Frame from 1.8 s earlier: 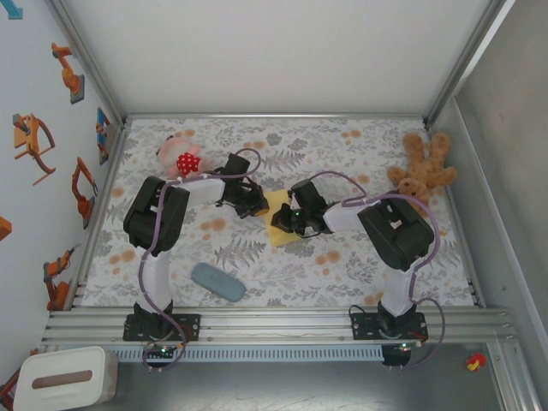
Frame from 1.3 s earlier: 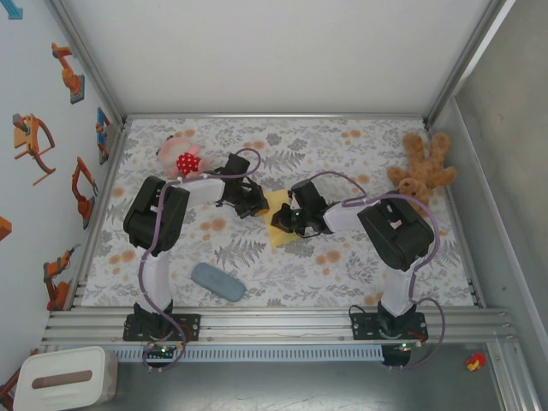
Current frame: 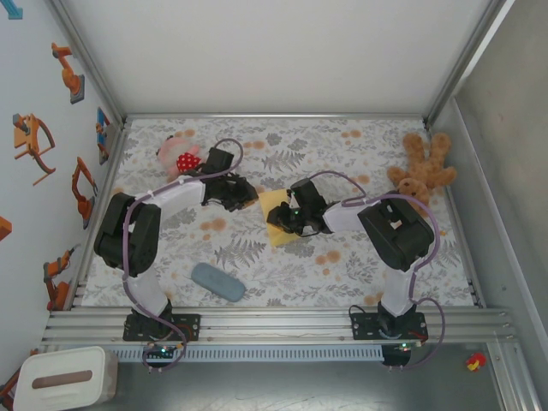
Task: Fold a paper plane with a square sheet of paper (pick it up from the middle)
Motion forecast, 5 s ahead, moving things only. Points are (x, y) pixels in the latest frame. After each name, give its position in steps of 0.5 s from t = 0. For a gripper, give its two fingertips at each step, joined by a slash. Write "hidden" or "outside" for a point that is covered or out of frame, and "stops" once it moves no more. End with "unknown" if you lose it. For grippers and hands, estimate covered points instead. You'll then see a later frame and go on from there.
robot's left gripper: (255, 201)/(257, 199) (261, 207)/(263, 206) (270, 215)/(270, 215) (271, 218)/(271, 218) (269, 221)/(269, 221) (269, 221)/(269, 221) (268, 220)/(268, 220) (279, 234)/(279, 234) (280, 237)/(280, 237) stops
robot's right gripper: (268, 221)/(272, 224) (269, 222)/(273, 225) (273, 225)/(273, 225) (273, 225)/(273, 225) (272, 225)/(272, 225) (278, 222)/(278, 222) stops

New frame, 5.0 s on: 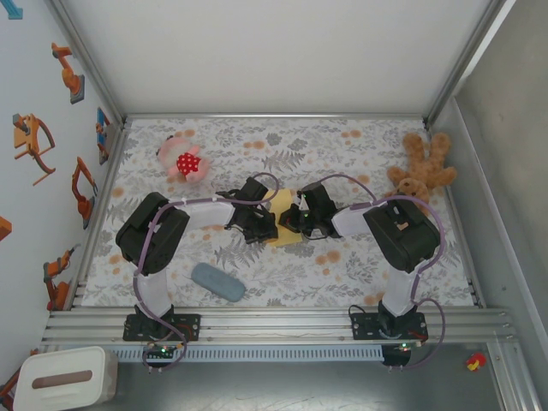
robot's left gripper: (276, 239)/(276, 239) (272, 247)/(272, 247) (271, 241)/(271, 241) (273, 238)/(273, 238) (273, 238)/(273, 238) (273, 239)/(273, 239) (272, 238)/(272, 238) (275, 221)/(280, 219) (270, 219)/(275, 217) (268, 222)/(272, 220) (268, 222)/(271, 220)
robot's right gripper: (279, 223)/(279, 223) (279, 224)/(279, 224) (279, 223)/(279, 223) (279, 222)/(279, 222) (280, 223)/(280, 224) (282, 226)/(282, 226) (300, 204)/(300, 204) (298, 213)/(300, 215) (288, 217)/(294, 221) (287, 219)/(292, 223) (285, 220)/(289, 223)

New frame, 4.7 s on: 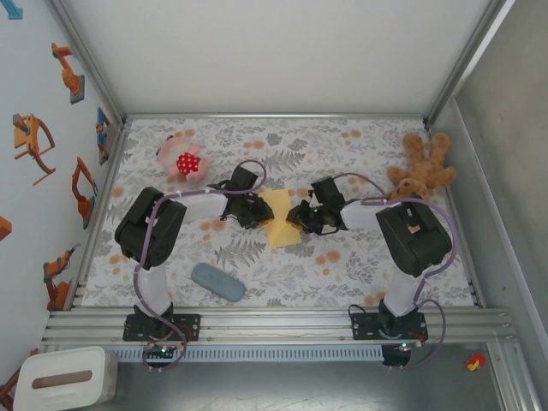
folded yellow paper: (281, 218) (280, 218) (280, 218) (276, 204) (271, 189) (264, 162) (260, 150) (261, 150) (262, 153) (254, 162) (230, 169)
robot's left gripper: (268, 222)/(272, 220) (268, 222)/(271, 221) (268, 222)/(271, 221) (268, 222)/(271, 220) (255, 209)/(265, 202) (248, 189)/(261, 175) (257, 174)/(263, 165) (261, 173)/(265, 168) (261, 171)/(262, 170) (253, 179)/(254, 178) (226, 185)/(227, 185)
robot's right gripper: (287, 220)/(292, 224) (285, 220)/(287, 222) (285, 220)/(287, 221) (279, 218)/(281, 219) (280, 215)/(280, 215) (270, 162)/(270, 162) (269, 153)/(269, 154) (268, 156)/(268, 156) (270, 157)/(271, 160) (299, 159)/(306, 164) (320, 166)/(330, 170)

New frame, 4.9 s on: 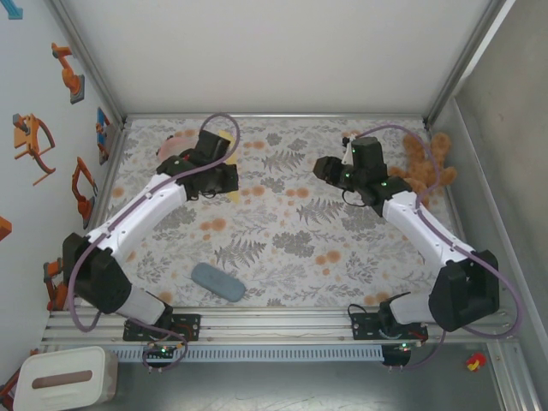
folded yellow paper: (228, 167) (239, 179) (251, 191) (260, 201) (261, 202) (261, 202) (261, 202) (262, 202) (263, 202) (264, 204) (264, 208)
robot's left gripper: (230, 181)/(232, 181) (234, 190)/(235, 190) (264, 208)/(274, 211) (244, 197)/(263, 191) (221, 218)/(238, 205) (230, 219)/(242, 209) (237, 224)/(246, 217) (245, 218)/(252, 213) (249, 209)/(254, 205) (252, 207)/(253, 207) (251, 216)/(251, 216)
robot's right gripper: (316, 166)/(325, 171) (337, 176)/(346, 180) (350, 185)/(360, 190) (307, 194)/(314, 197) (266, 207)/(269, 208) (268, 213)/(271, 215) (268, 214)/(271, 215) (268, 214)/(271, 215) (268, 214)/(271, 215) (269, 214)/(272, 215) (270, 206)/(282, 206)

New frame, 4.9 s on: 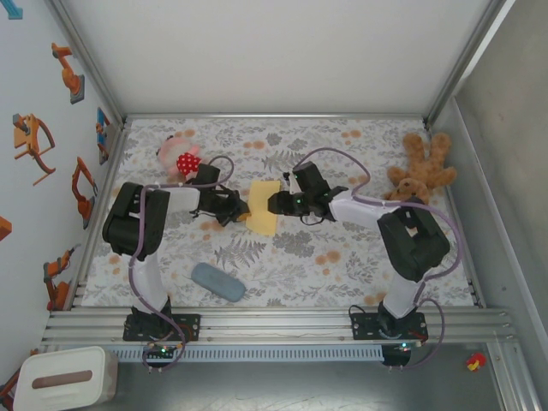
folded yellow paper: (263, 207) (269, 211) (267, 213) (267, 213) (261, 214) (259, 218) stops
robot's left gripper: (251, 215)/(251, 215) (257, 214)/(257, 214) (257, 216)/(257, 216) (257, 216)/(257, 216) (250, 219)/(257, 213) (250, 204)/(255, 199) (260, 209)/(264, 206) stops
robot's right gripper: (269, 206)/(279, 207) (270, 218)/(282, 211) (258, 238)/(267, 226) (260, 229)/(264, 223) (260, 229)/(260, 229) (260, 239)/(260, 239) (263, 235)/(264, 235) stops

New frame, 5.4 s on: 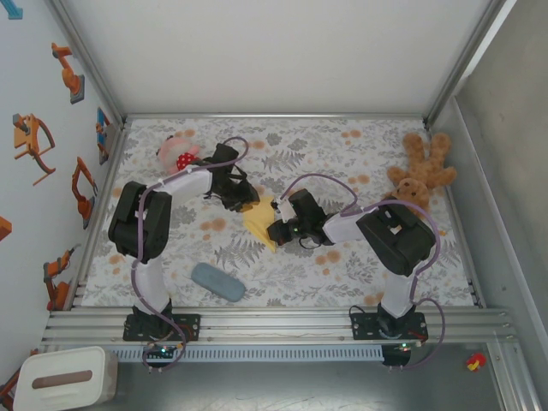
robot's left gripper: (253, 207)/(258, 204) (252, 213)/(256, 211) (252, 213)/(256, 211) (251, 207)/(256, 204) (253, 220)/(256, 218) (254, 227)/(257, 226) (254, 226)/(257, 225) (253, 228)/(256, 227) (251, 231)/(254, 229) (251, 231)/(254, 229) (254, 229)/(258, 226)

